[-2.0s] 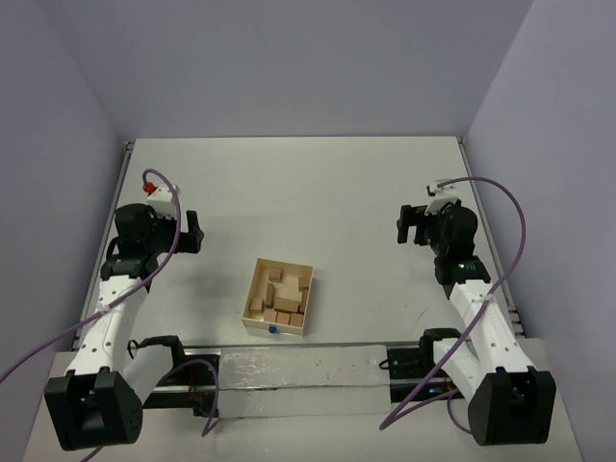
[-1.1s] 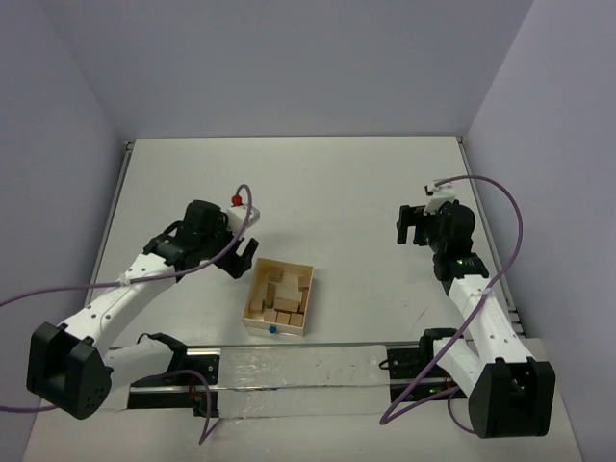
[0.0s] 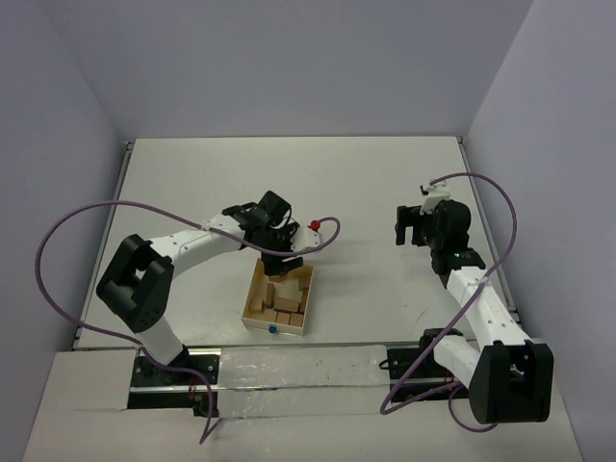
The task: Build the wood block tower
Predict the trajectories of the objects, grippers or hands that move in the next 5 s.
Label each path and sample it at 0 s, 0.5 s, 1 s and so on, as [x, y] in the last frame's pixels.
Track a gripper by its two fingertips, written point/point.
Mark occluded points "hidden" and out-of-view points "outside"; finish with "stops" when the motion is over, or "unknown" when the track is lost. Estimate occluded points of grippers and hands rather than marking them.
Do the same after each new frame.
wooden box with blue knob: [278, 297] [286, 294] [292, 293] [295, 243] [253, 211] [262, 218] [279, 231] [282, 231] [277, 227] [266, 206] [252, 171]
long brown wood block: [269, 295] [275, 293] [280, 294] [284, 248] hidden hidden hidden hidden hidden [327, 246] [327, 246]
long brown wood block: [287, 304] [293, 301] [299, 298] [299, 239] hidden hidden hidden hidden hidden [325, 279] [325, 279]
long brown wood block: [303, 301] [310, 294] [315, 288] [307, 225] hidden hidden hidden hidden hidden hidden [284, 268]
small wood cube: [275, 274] [278, 274] [278, 274] hidden hidden hidden [316, 324] stops
small wood cube: [304, 283] [307, 277] [307, 271] hidden hidden hidden [335, 267] stops
small wood cube: [296, 320] [305, 314] [315, 307] [317, 238] hidden hidden hidden hidden hidden hidden [295, 241]
wood cube with X mark: [283, 318] [291, 314] [302, 310] [309, 248] hidden hidden hidden hidden hidden hidden [286, 248]
small wood cube: [270, 316] [279, 314] [289, 313] [300, 257] hidden hidden hidden hidden hidden hidden [275, 255]
wood cube with X mark: [256, 305] [265, 305] [275, 308] [286, 260] hidden hidden hidden hidden hidden hidden [268, 266]
robot's left gripper: [285, 253]/[286, 274] [290, 262]/[291, 272] [289, 264]/[289, 264] [268, 212]/[268, 212] [233, 189]/[233, 189] [273, 205]/[273, 205] [288, 214]/[288, 214] [270, 199]/[270, 199] [275, 203]/[275, 203] [268, 194]/[268, 194] [225, 148]/[225, 148]

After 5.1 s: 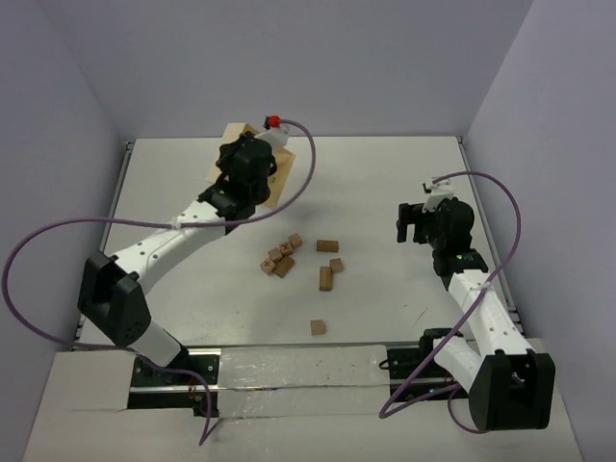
wooden box with blue knob: [250, 167] [207, 215] [165, 239] [137, 242] [129, 238] stops
robot's left gripper: [222, 147]/[222, 147] [151, 209]/[151, 209] [139, 235]/[139, 235] [109, 238]/[109, 238] [103, 234]/[103, 234] [91, 237]/[115, 238] [98, 158]/[130, 170] [225, 213]/[244, 231] [262, 234]/[275, 252] [303, 220]/[310, 238] [317, 230]/[323, 249]

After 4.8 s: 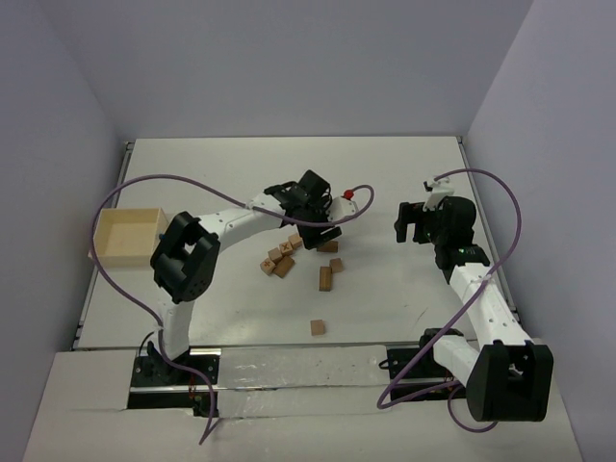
long brown wood block: [327, 246] [327, 246] [328, 247] [316, 246] hidden [297, 249] [302, 245] [304, 245] [304, 245] [304, 245] [305, 240]
small wood cube: [295, 241] [295, 241] [295, 241] [294, 242] [266, 235] hidden [265, 234] stops
wood cube with X mark: [286, 248] [286, 248] [286, 248] [286, 248] [266, 247] stops
robot's left gripper: [315, 227]/[321, 246] [320, 236]/[325, 255] [326, 238]/[330, 251] [310, 242]/[314, 250] [278, 236]/[283, 243] [295, 243]/[298, 252] [302, 240]/[303, 248] [303, 240]/[304, 249] [304, 241]/[304, 249] [304, 241]/[304, 250] [301, 238]/[308, 243]

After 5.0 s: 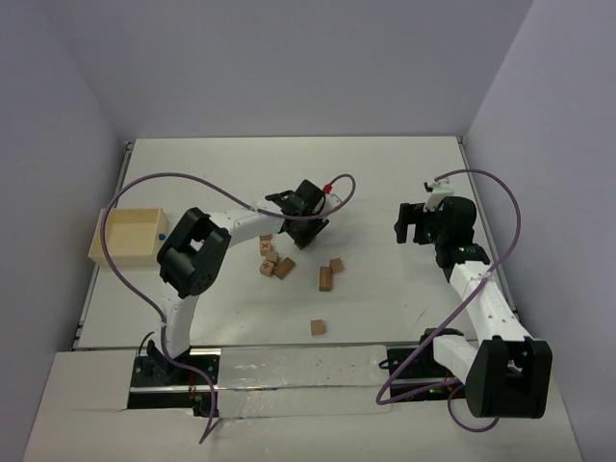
robot's left gripper: [302, 238]/[308, 244] [300, 238]/[309, 239] [302, 236]/[311, 236] [301, 236]/[310, 235] [300, 236]/[309, 235] [290, 234]/[316, 231] [281, 226]/[310, 230] [251, 185]/[276, 204] [241, 225]/[251, 250] [250, 222]/[253, 249] [253, 224]/[255, 251]
robot's right gripper: [396, 225]/[427, 222] [396, 225]/[427, 222] [396, 226]/[426, 223] [395, 227]/[426, 223] [395, 227]/[426, 223] [395, 227]/[426, 223] [392, 228]/[422, 223] [369, 227]/[397, 213] [370, 231]/[398, 219] [370, 236]/[397, 225] [369, 237]/[397, 226]

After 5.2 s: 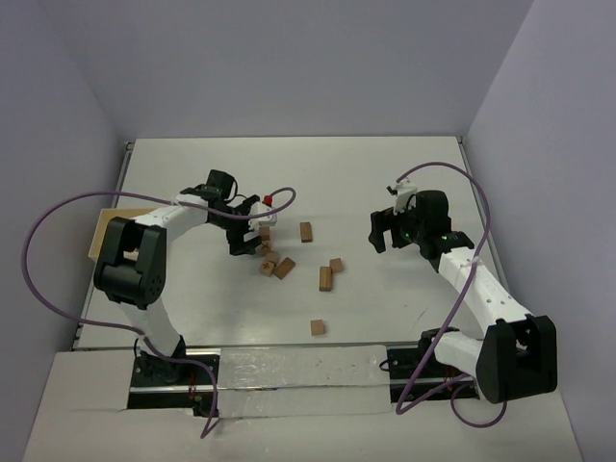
small wood cube: [265, 234] [265, 234] [265, 234] [265, 234] [265, 234] [264, 234] [264, 233] [272, 230] [290, 225] [307, 221] [307, 222]
robot's left gripper: [255, 225]/[256, 253] [260, 224]/[261, 251] [265, 224]/[265, 251] [267, 225]/[268, 251] [266, 228]/[267, 252] [265, 230]/[266, 251] [264, 232]/[265, 249] [266, 217]/[267, 234] [296, 215]/[296, 234] [300, 223]/[303, 241] [302, 222]/[305, 239]
robot's right gripper: [369, 238]/[396, 226] [369, 238]/[397, 226] [370, 238]/[397, 226] [370, 238]/[397, 226] [370, 238]/[397, 226] [370, 238]/[397, 226] [370, 238]/[397, 226] [370, 238]/[397, 226] [379, 235]/[407, 225] stops

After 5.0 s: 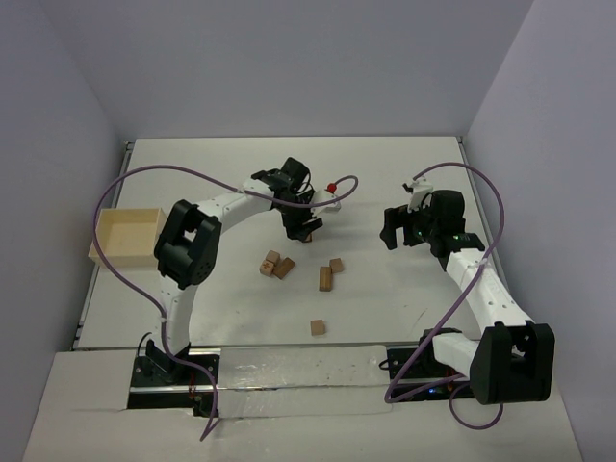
robot's left gripper: [302, 222]/[305, 239] [302, 220]/[304, 238] [302, 220]/[304, 238] [304, 220]/[305, 238] [305, 220]/[307, 238] [306, 220]/[307, 238] [306, 220]/[307, 238] [306, 219]/[307, 238] [306, 217]/[307, 240] [306, 212]/[308, 239] [250, 146]/[271, 175]
robot's right gripper: [381, 234]/[409, 225] [381, 234]/[408, 225] [381, 234]/[408, 225] [381, 235]/[408, 225] [380, 235]/[408, 225] [380, 235]/[408, 226] [380, 235]/[408, 226] [380, 235]/[408, 226] [380, 235]/[408, 226] [380, 235]/[408, 226] [365, 207]/[395, 195]

